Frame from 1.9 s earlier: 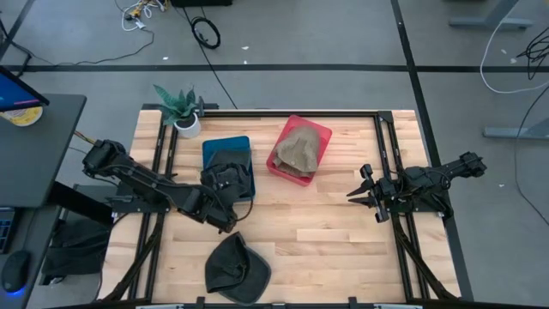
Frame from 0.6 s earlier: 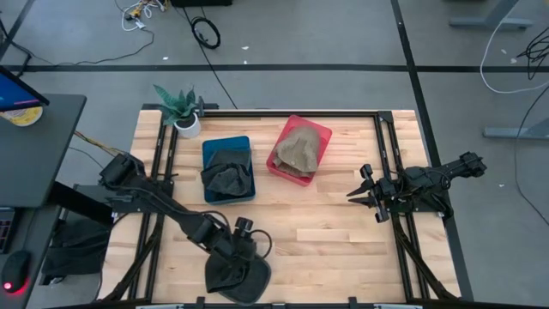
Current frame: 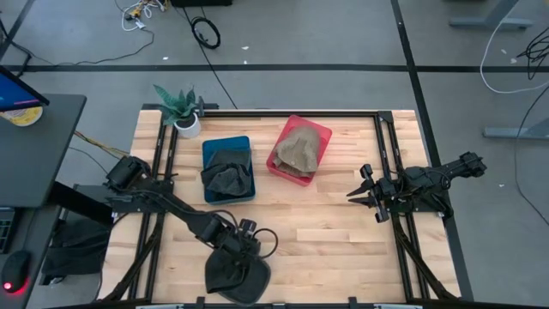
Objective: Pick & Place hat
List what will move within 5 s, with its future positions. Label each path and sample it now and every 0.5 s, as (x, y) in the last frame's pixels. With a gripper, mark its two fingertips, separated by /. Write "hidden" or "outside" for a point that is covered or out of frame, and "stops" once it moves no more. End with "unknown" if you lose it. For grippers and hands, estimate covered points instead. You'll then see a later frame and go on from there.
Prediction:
black baseball cap: (237, 270) (234, 277) (241, 273) (246, 248) (242, 224) (235, 202) (222, 173) (214, 154) (220, 160) (226, 168) (232, 175)
robot's left gripper: (253, 250)/(249, 260) (247, 262)/(247, 262) (248, 254)/(248, 255) (249, 252)/(249, 252) (237, 236)/(237, 236) (229, 214)/(229, 214) (215, 177)/(215, 177) (205, 151)/(205, 151) (212, 146)/(212, 146) (223, 157)/(223, 158) (223, 194)/(223, 195)

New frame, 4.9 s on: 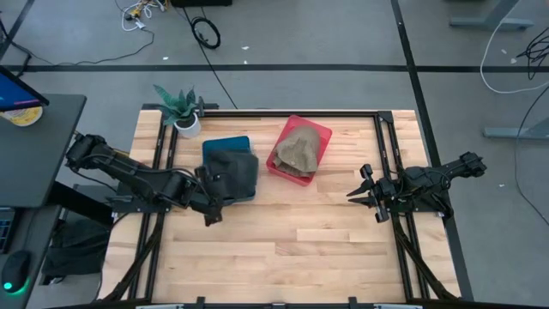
robot's left gripper: (223, 191)/(224, 192) (224, 189)/(226, 194) (229, 163)/(231, 167) (232, 176)/(232, 176) (234, 177)/(234, 177) (234, 176)/(234, 176) (213, 175)/(213, 175) (209, 179)/(209, 179) (227, 172)/(227, 172) (240, 167)/(240, 167) (235, 172)/(235, 172)

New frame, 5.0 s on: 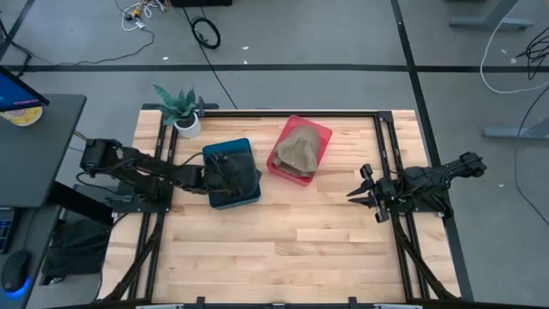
robot's left gripper: (235, 172)/(235, 172) (242, 175)/(242, 175) (254, 184)/(255, 185) (254, 187)/(254, 188) (239, 197)/(239, 198) (218, 185)/(218, 186) (208, 182)/(208, 183) (210, 183)/(210, 184) (213, 186)/(213, 187) stops

